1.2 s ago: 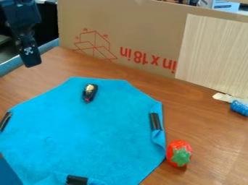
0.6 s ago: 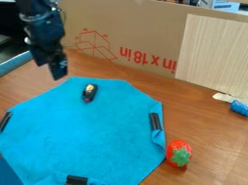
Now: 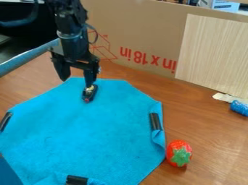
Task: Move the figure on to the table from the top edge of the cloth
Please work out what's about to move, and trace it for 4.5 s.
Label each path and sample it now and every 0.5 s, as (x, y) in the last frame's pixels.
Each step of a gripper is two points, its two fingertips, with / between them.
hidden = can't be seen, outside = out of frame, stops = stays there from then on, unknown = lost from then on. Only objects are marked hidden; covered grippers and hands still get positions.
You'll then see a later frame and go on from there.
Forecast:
small black toy figure: (90, 93) (90, 93) (90, 93) (90, 93) (90, 92) (90, 85) (93, 54) (74, 46) (67, 55) (64, 63)
black robot gripper: (64, 81)/(89, 87) (66, 84)/(92, 87) (69, 89)/(94, 91) (71, 94)/(96, 95) (77, 95)/(96, 97) (83, 90)/(96, 91) (86, 59)/(98, 60) (68, 51)/(80, 52) (62, 60)/(73, 60) (59, 68)/(70, 68)

